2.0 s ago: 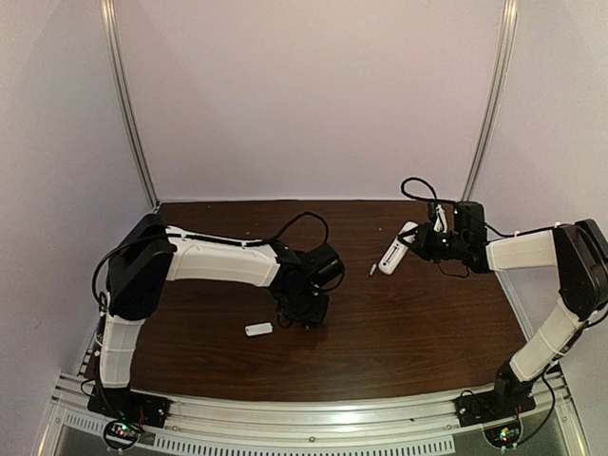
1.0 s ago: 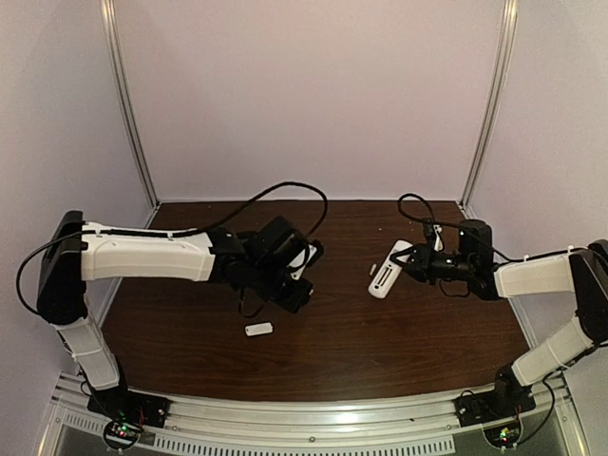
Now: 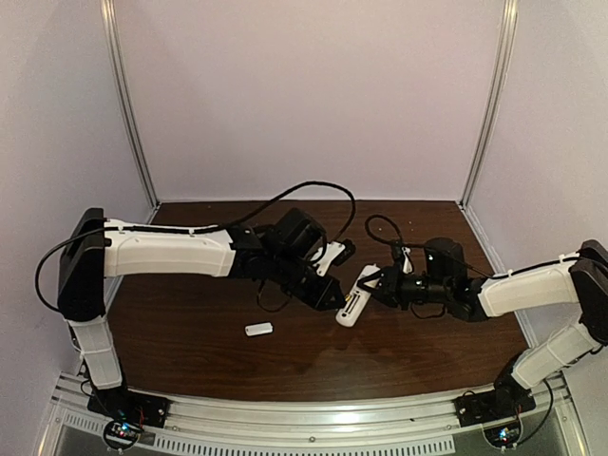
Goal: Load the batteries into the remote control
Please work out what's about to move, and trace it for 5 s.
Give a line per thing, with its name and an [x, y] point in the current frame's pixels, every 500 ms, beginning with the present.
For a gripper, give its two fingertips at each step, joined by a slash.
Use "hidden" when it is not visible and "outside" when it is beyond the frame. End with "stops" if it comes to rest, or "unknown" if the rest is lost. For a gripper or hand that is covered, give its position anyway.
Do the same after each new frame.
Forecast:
white remote control: [357, 295] [356, 293] [354, 295] [352, 296] [349, 298] [361, 291] [368, 294] [374, 294] [378, 293] stops
small gold battery: [345, 301] [346, 302] [344, 305] [340, 306] [315, 322] [303, 321] [306, 324] [304, 322] [301, 318] [295, 312] [293, 310]
robot's left gripper: [342, 304]/[344, 305] [342, 310]/[344, 311] [340, 308]/[342, 309] [336, 307]/[344, 310] [333, 306]/[344, 310] [291, 285]/[305, 293] [293, 308]/[301, 317] [309, 317]/[315, 322] [304, 317]/[306, 318] [294, 307]/[296, 307] [284, 308]/[298, 300]
robot's right gripper: [358, 283]/[362, 288] [355, 282]/[359, 286] [354, 283]/[358, 287] [352, 286]/[356, 290] [350, 286]/[353, 291] [363, 278]/[366, 283] [371, 282]/[374, 286] [378, 281]/[382, 285] [380, 282]/[383, 286] stops

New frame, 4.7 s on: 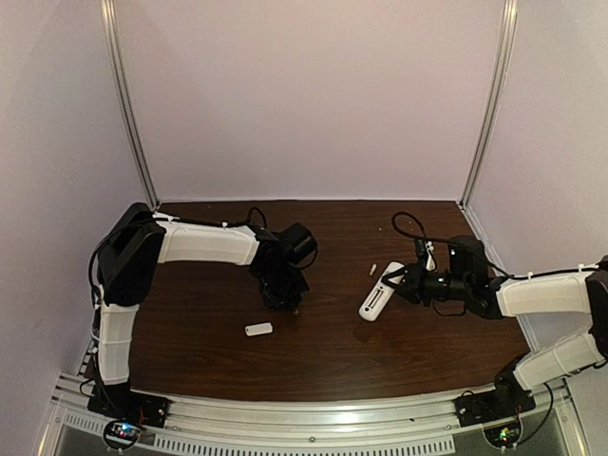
white remote control: [382, 292] [383, 293] [388, 287] [388, 287] [389, 286] [390, 288] [390, 288] [389, 289] [380, 293] [368, 299] [361, 303]
small gold battery: [295, 310] [292, 310] [289, 311] [290, 311] [290, 311] [292, 312] [295, 312] [299, 315] [320, 304] [340, 305] [346, 312]
robot's left gripper: [292, 306]/[294, 306] [280, 304]/[299, 295] [285, 239]/[310, 262] [281, 282]/[277, 308] [293, 299]/[285, 320] [291, 307]/[288, 316] [296, 316]/[294, 323] [298, 324]/[297, 325] [325, 295]/[326, 296] [349, 301]/[350, 302] [349, 311]/[351, 311]
robot's right gripper: [383, 279]/[386, 283] [384, 280]/[387, 285] [388, 275]/[391, 279] [389, 275]/[392, 279] [390, 274]/[393, 278] [391, 276]/[394, 280] [391, 276]/[394, 280] [391, 276]/[394, 280] [383, 280]/[386, 284] [369, 285]/[372, 290] [363, 290]/[365, 294]

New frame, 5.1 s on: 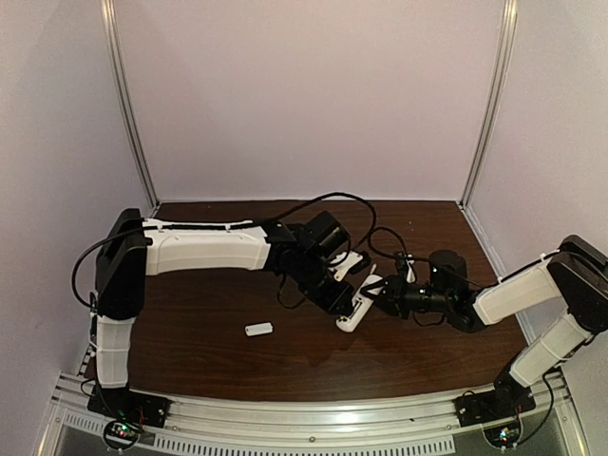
robot's left gripper: [349, 312]/[351, 313] [347, 310]/[349, 311] [347, 311]/[349, 312] [344, 310]/[349, 313] [341, 310]/[348, 313] [343, 310]/[346, 311] [343, 308]/[346, 309] [339, 302]/[347, 305] [321, 289]/[334, 293] [293, 253]/[317, 283] [313, 253]/[341, 276]

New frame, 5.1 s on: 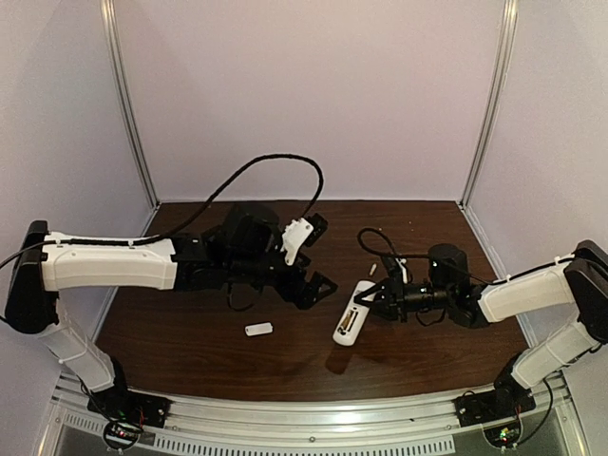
white remote control: [354, 313] [353, 319] [351, 324] [349, 325] [348, 326] [346, 325] [343, 325] [342, 324] [343, 321] [341, 313] [342, 310]
small gold battery: [346, 322] hidden hidden hidden hidden hidden [338, 336] [337, 334] [337, 330] [335, 323] [336, 321]
robot's left gripper: [310, 263]/[336, 288] [329, 315]/[325, 347] [342, 336]/[336, 357] [346, 341]/[341, 356] [346, 346]/[343, 353] [346, 343]/[344, 347] [345, 335]/[344, 337] [340, 321]/[336, 341] [319, 306]/[325, 347] [325, 310]/[331, 338] [331, 314]/[335, 331]
robot's right gripper: [355, 299]/[357, 304] [351, 302]/[352, 306] [348, 312]/[350, 315] [346, 313]/[348, 316] [345, 315]/[347, 318] [342, 313]/[343, 316] [341, 311]/[342, 315] [341, 317]/[342, 320] [341, 306]/[342, 309] [340, 300]/[341, 302] [340, 298]/[341, 300]

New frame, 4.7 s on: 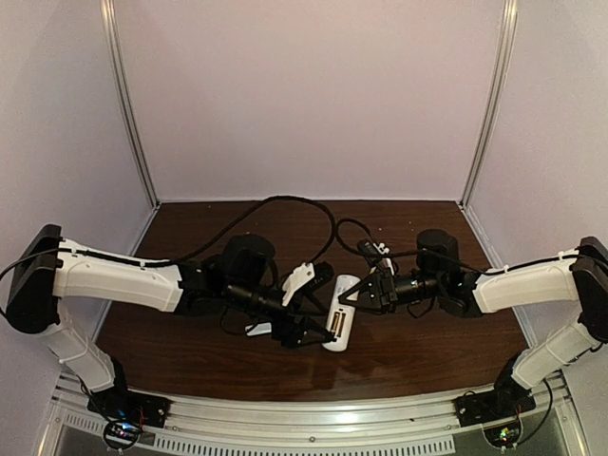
white remote control: [341, 313] [342, 309] [344, 310] [346, 312] [373, 284] [416, 265] [431, 265] [432, 267] [432, 269] [430, 272] [429, 275]
small gold battery: [335, 322] [337, 320] [338, 322] [339, 324] [365, 293] [407, 271] [422, 271] [423, 273] [422, 275] [421, 278] [420, 280]
robot's left gripper: [326, 313]/[331, 338] [331, 315]/[335, 330] [330, 315]/[333, 327] [339, 305]/[344, 315] [334, 292]/[347, 316] [352, 247]/[375, 266] [359, 266]/[373, 276] [363, 273]/[375, 282] [367, 271]/[372, 274] [335, 290]/[337, 291] [308, 333]/[310, 334]
robot's right gripper: [340, 299]/[341, 302] [340, 297]/[341, 300] [340, 297]/[341, 299] [343, 301]/[344, 302] [361, 279]/[362, 282] [419, 252]/[422, 255] [435, 254]/[438, 258] [434, 255]/[437, 259] [433, 257]/[437, 261] [432, 261]/[435, 265] [431, 263]/[434, 267]

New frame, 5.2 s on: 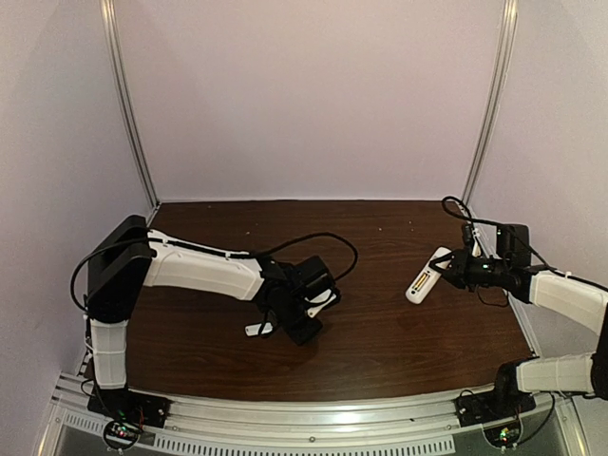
white remote control: [428, 276] [427, 276] [417, 278] [396, 280] [374, 279] [369, 275] stops
small gold battery: [419, 281] [418, 282] [408, 284] [387, 286] [365, 287] [359, 283] [358, 279] [358, 279] hidden hidden [356, 282]
small gold battery: hidden hidden hidden [332, 279] [359, 266] [363, 277] [364, 278] [364, 279] stops
robot's left gripper: [306, 335]/[309, 338] [307, 333]/[314, 340] [316, 333]/[317, 335] [325, 295]/[327, 297] [361, 266]/[363, 267] [369, 272]/[371, 274] [367, 272]/[369, 274] [366, 271]/[369, 274] [363, 275]/[371, 283] [361, 273]/[368, 279] [353, 265]/[365, 275]
robot's right gripper: [430, 264]/[433, 268] [428, 264]/[431, 268] [427, 266]/[430, 270] [398, 268]/[401, 272] [375, 267]/[377, 270] [370, 264]/[371, 268] stops

